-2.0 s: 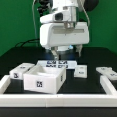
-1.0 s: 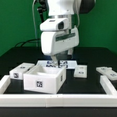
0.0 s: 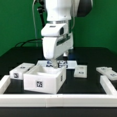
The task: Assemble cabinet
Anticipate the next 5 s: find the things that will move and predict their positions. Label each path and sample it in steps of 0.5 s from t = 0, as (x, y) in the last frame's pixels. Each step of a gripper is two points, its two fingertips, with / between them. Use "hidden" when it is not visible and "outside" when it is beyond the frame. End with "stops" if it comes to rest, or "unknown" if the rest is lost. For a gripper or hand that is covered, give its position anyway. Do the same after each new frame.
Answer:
white cabinet body: (45, 78) (45, 78) (45, 78) (45, 78) (44, 78) (44, 78) (52, 82) (57, 83) (73, 85) (85, 85) (87, 85)
gripper: (57, 67)/(65, 61) (52, 70)/(60, 63) (53, 76)/(61, 68) (54, 75)/(59, 70) (56, 73)/(57, 72) (56, 72)/(57, 72) (61, 76)/(61, 75) (66, 77)/(66, 76) (75, 78)/(75, 77) (87, 79)/(87, 78) (91, 78)/(91, 77)

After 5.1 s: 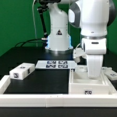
white cabinet door with handle: (108, 73) (108, 73) (108, 73) (108, 73) (108, 73) (108, 73) (108, 73) (108, 73) (105, 71) (101, 68) (96, 65)
gripper: (91, 78)/(91, 78) (92, 80)/(90, 73) (93, 67)/(91, 60) (105, 68)/(101, 61) (105, 69)/(99, 62) (105, 72)/(96, 65) (112, 71)/(102, 65) (114, 73)/(104, 66) (110, 73)/(106, 70) (108, 71)/(107, 71) (99, 65)/(98, 64)

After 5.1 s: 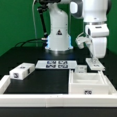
white cabinet door with handle: (95, 64) (91, 64) (89, 65) (91, 65) (92, 66) (92, 66) (93, 68) (93, 70) (93, 73) (94, 77) (94, 79)
gripper: (96, 63)/(95, 62) (89, 62)/(89, 61) (88, 63)/(88, 62) (91, 63)/(91, 63) (91, 64)/(91, 63) (92, 65)/(92, 64) (91, 66)/(91, 66) (92, 69)/(92, 68) (92, 69)/(92, 69) (93, 75)/(93, 74) (93, 76)/(93, 76)

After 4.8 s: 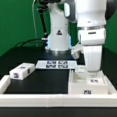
white cabinet door with handle: (81, 71) (81, 71) (81, 71) (81, 71) (81, 71) (81, 71) (81, 71) (81, 71) (81, 71) (79, 69) (76, 66)
gripper: (93, 76)/(93, 76) (93, 77)/(93, 76) (90, 74)/(89, 69) (84, 60)/(87, 56) (83, 61)/(86, 57) (80, 63)/(84, 58) (81, 68)/(84, 62) (80, 72)/(82, 66) (80, 71)/(82, 68) (81, 70)/(81, 69) (80, 67)/(81, 66)

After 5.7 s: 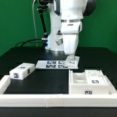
white cabinet door with handle: (72, 62) (74, 62) (75, 62) (77, 63) (78, 64) (79, 65) (78, 66) (78, 67) (77, 67) (77, 68) (76, 69)
gripper: (72, 60)/(73, 59) (74, 60)/(74, 59) (75, 60)/(75, 60) (77, 61)/(77, 61) (78, 62)/(79, 61) (79, 62)/(79, 62) (78, 64)/(78, 64) (78, 65)/(78, 65) (77, 66)/(77, 65) (77, 66)/(77, 65) (76, 67)/(76, 66)

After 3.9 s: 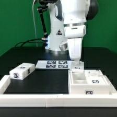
white cabinet door with handle: (78, 67) (77, 68) (77, 68) (76, 69) (77, 71) (79, 75) (80, 78) (81, 79) stops
gripper: (77, 65)/(77, 65) (77, 66)/(77, 65) (76, 67)/(77, 66) (76, 67)/(76, 67) (77, 69)/(77, 69) (78, 73)/(78, 72) (79, 76)/(79, 76) (80, 77)/(80, 76) (78, 77)/(78, 70) (75, 65)/(79, 60) (79, 60)/(88, 57)

